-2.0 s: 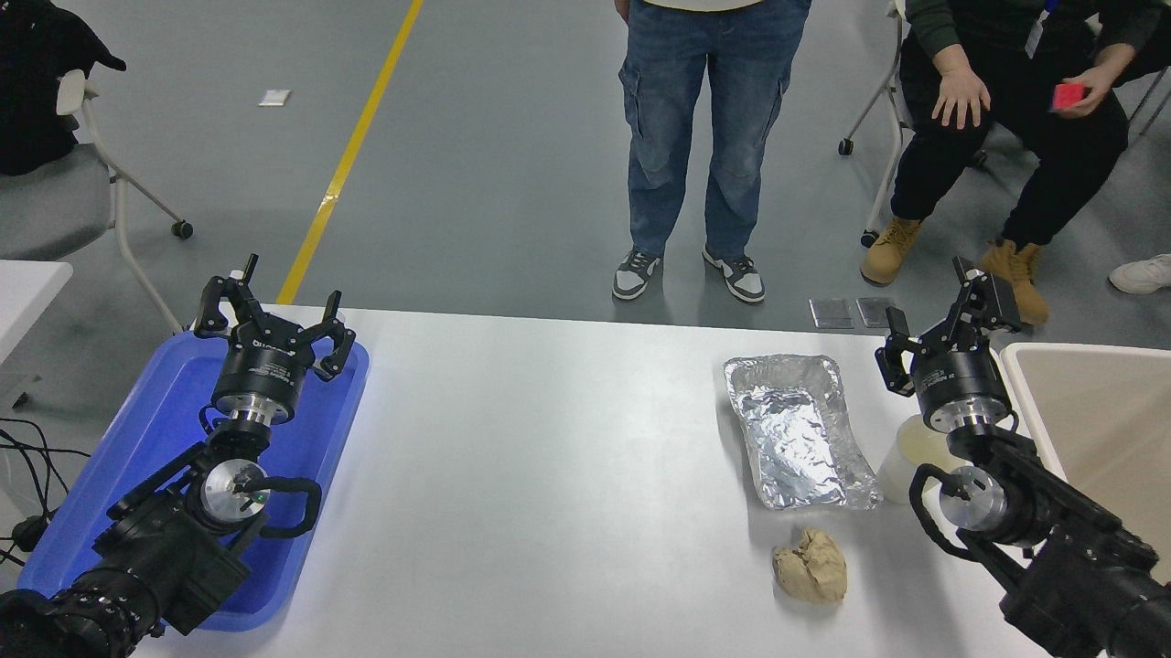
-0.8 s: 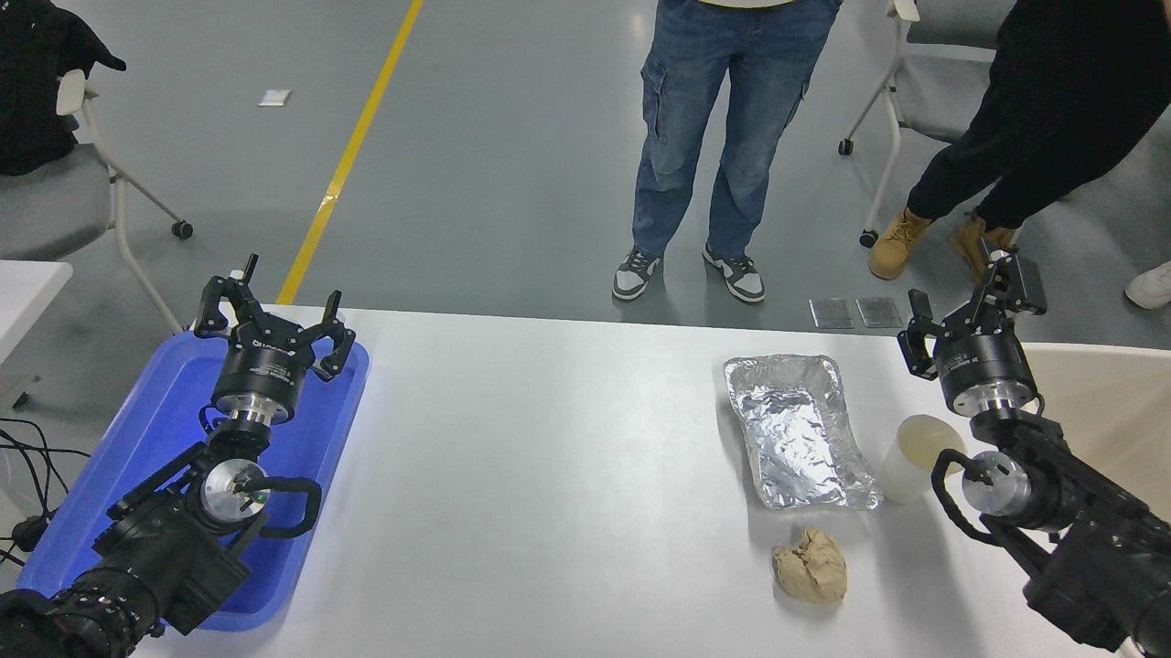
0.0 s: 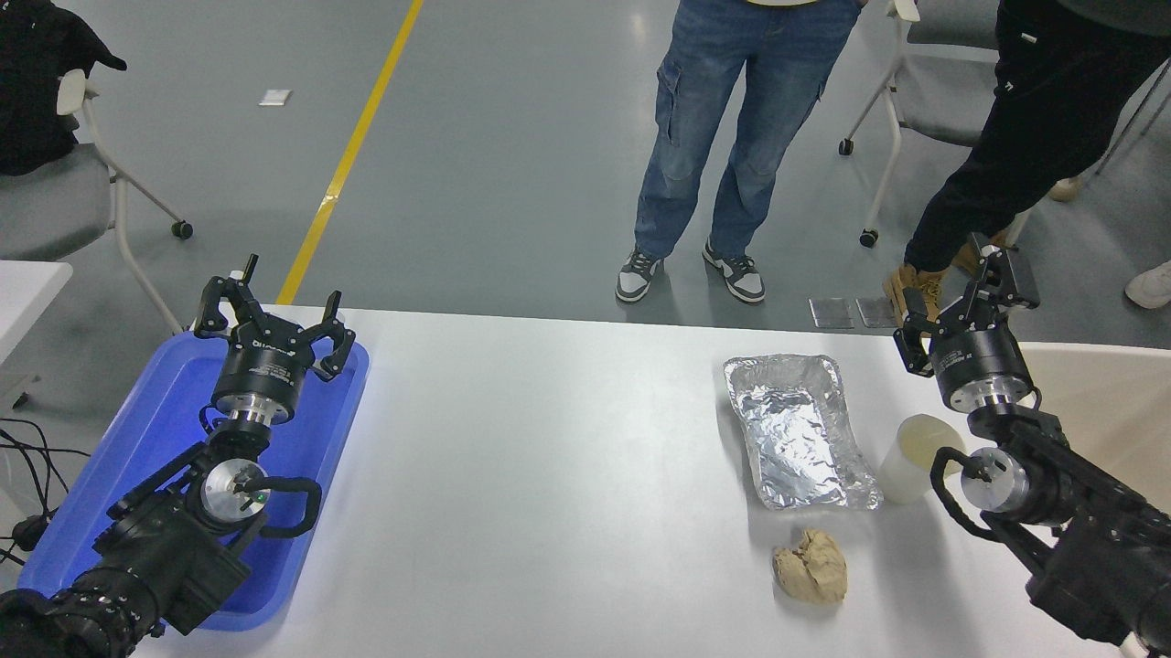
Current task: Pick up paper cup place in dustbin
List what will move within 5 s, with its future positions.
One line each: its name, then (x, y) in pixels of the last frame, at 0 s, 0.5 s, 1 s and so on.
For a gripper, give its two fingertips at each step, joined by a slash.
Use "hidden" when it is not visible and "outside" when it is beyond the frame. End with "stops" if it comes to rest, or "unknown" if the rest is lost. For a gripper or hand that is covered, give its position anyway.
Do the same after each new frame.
robot's right gripper: (975, 239)/(914, 289) (964, 211)/(933, 276) (992, 239)/(1019, 305) (1058, 251)/(1138, 294) (1012, 303)/(1106, 330) (985, 349)/(1079, 371) (962, 386)/(1051, 408) (938, 417)/(1020, 432) (924, 439)/(1001, 450) (935, 452)/(968, 455) (953, 454)/(953, 454)

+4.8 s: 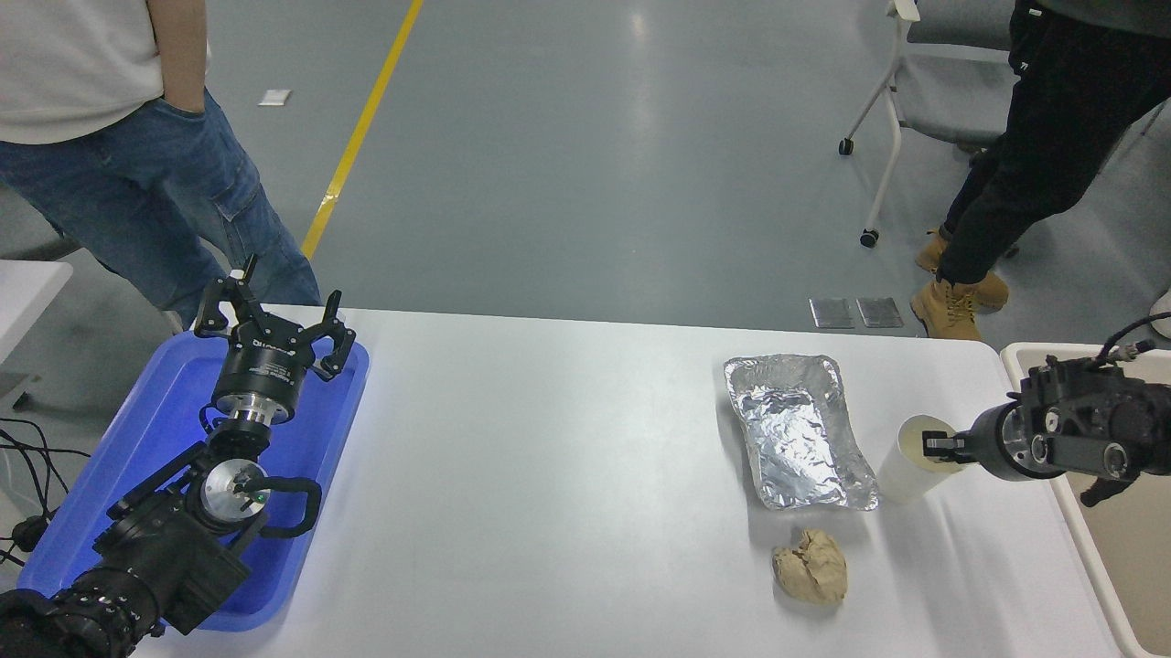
white paper cup: (920, 459) (926, 450) (967, 387) (1051, 250) (1076, 208) (1159, 210) hidden hidden hidden (1092, 547) hidden
robot's right gripper: (951, 454)/(951, 454) (957, 447)/(957, 447) (1006, 380)/(1006, 380) (1096, 251)/(1096, 251) (1126, 208)/(1126, 208) outside outside outside outside outside outside

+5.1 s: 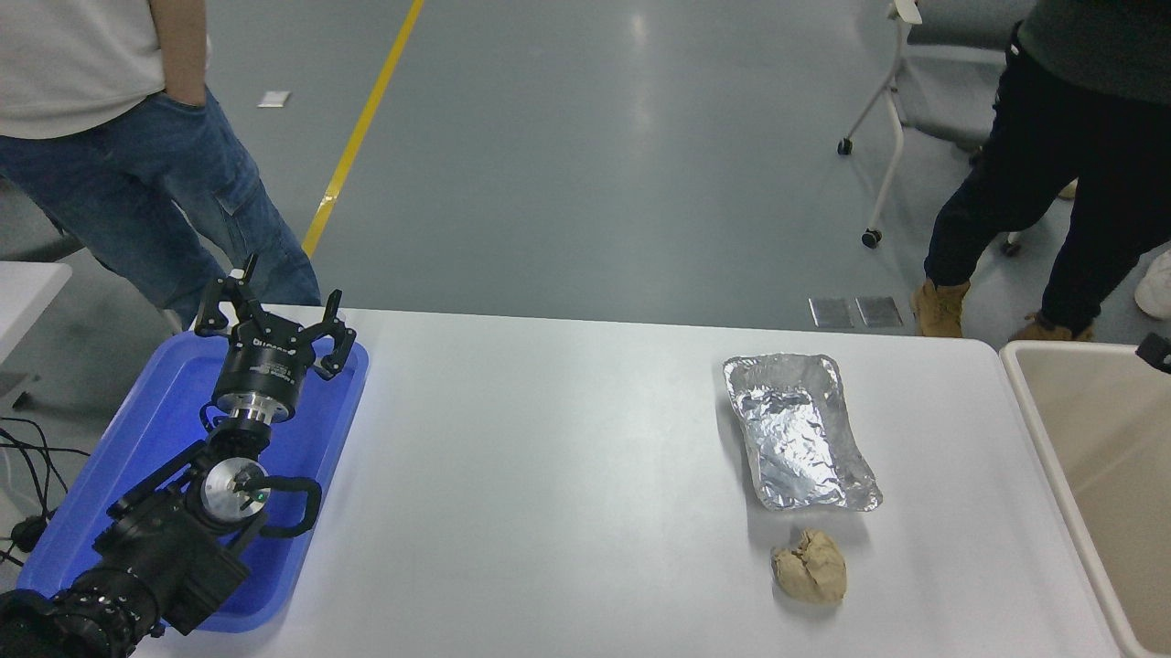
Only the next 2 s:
robot's right gripper: outside (995, 243)/(1076, 262) (908, 267)/(985, 285) (901, 309)/(990, 327) (900, 304)/(997, 318)

